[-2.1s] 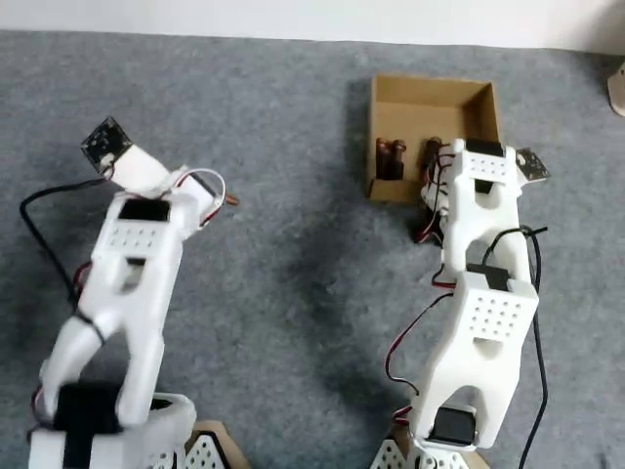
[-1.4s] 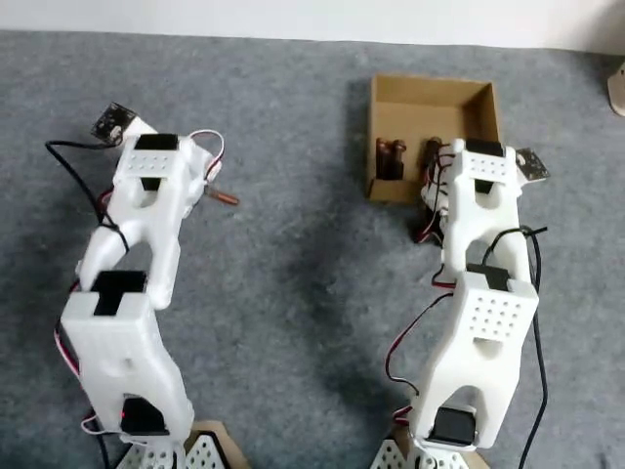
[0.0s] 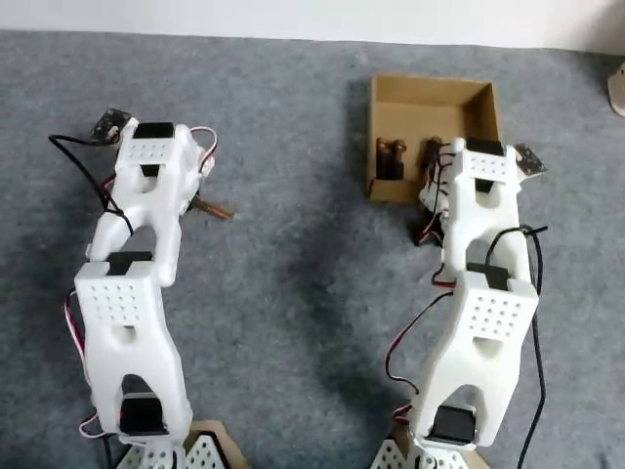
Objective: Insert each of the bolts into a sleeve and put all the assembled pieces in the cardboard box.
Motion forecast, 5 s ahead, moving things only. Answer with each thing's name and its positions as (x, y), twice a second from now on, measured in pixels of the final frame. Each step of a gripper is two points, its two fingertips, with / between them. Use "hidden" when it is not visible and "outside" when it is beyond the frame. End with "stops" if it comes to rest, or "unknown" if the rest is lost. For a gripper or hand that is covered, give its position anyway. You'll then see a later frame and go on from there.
copper-colored bolt: (206, 206) (202, 204) (207, 214) (208, 221) (219, 222) (240, 200) (272, 157) (309, 160) (328, 165) (316, 162) (319, 163)
black sleeve: (420, 232) (416, 242) (405, 248) (389, 247) (371, 242) (357, 234) (352, 223) (339, 222) (336, 223) stops
left gripper: (186, 205)/(192, 192) (183, 200)/(191, 188) (189, 207)/(198, 196) (194, 213)/(203, 203) (211, 216)/(213, 205) (243, 195)/(233, 189) (282, 151)/(268, 151) (323, 157)/(307, 158) (342, 162)/(325, 163) (331, 157)/(312, 159) (334, 158)/(316, 160)
right gripper: (416, 225)/(431, 239) (411, 235)/(425, 250) (400, 243)/(414, 255) (384, 242)/(398, 250) (363, 232)/(380, 234) (348, 226)/(367, 222) (342, 214)/(359, 209) (330, 212)/(345, 206) (326, 214)/(343, 208) stops

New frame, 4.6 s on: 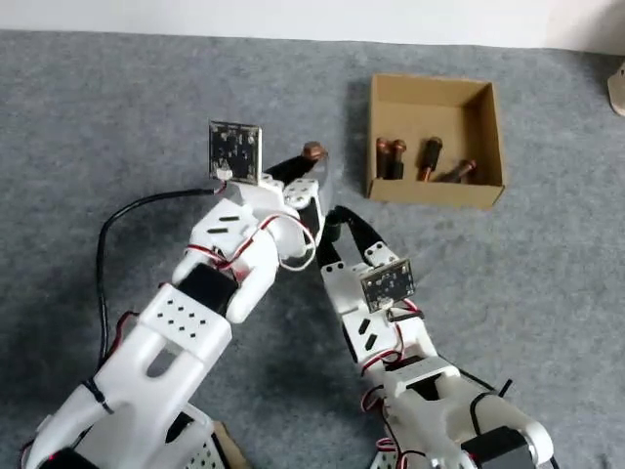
copper-colored bolt: (312, 161) (320, 164) (323, 169) (331, 180) (341, 194) (354, 209) (374, 227) (396, 221) (420, 179) (447, 137) (449, 125)
black sleeve: (333, 224) (333, 224) (333, 225) (335, 224) (342, 220) (353, 220) (373, 234) (394, 225) (420, 181) (447, 137) (449, 125)
left gripper: (327, 156)/(309, 158) (335, 159)/(317, 161) (338, 165)/(320, 166) (345, 178)/(324, 177) (353, 194)/(323, 185) (354, 208)/(314, 196) (323, 219)/(274, 211) (288, 228)/(231, 222) (269, 230)/(210, 225) stops
right gripper: (323, 215)/(339, 208) (323, 215)/(339, 208) (323, 216)/(342, 210) (325, 217)/(346, 212) (331, 214)/(353, 209) (341, 214)/(362, 209) (362, 227)/(382, 225) (382, 219)/(402, 219) (408, 179)/(428, 179) (437, 138)/(457, 140) (438, 127)/(459, 129)

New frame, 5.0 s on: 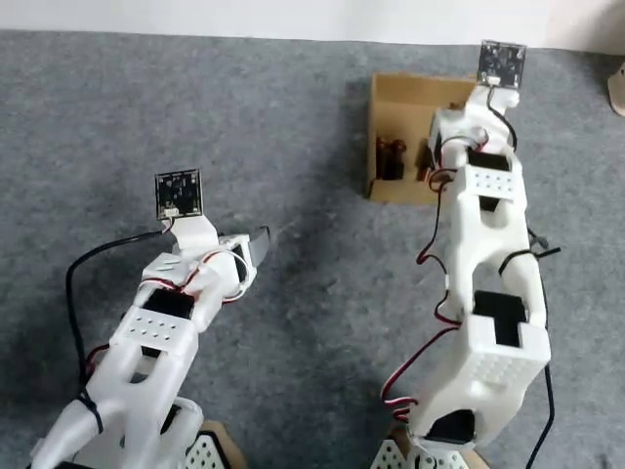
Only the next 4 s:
copper-colored bolt: (449, 125) (446, 148) (443, 153) (439, 159) (436, 164) stops
black sleeve: (449, 125) (446, 148) (443, 153) (440, 159) (437, 163) stops
bolt with black sleeve: (430, 159) (430, 159) (425, 158) (420, 156) stops
left gripper: (268, 228)/(206, 227) (264, 229)/(206, 227) (225, 250)/(176, 247) (187, 271)/(146, 267) (154, 289)/(123, 285) (143, 295)/(125, 293) (155, 311)/(140, 309) (160, 324)/(145, 322) (163, 331)/(148, 329)
right gripper: (438, 127)/(459, 129) (434, 147)/(461, 149) (439, 159)/(467, 164) (445, 172)/(473, 178) (448, 195)/(475, 202) (435, 257)/(459, 264) (421, 310)/(437, 317) (427, 322)/(442, 330) (431, 329)/(444, 338)

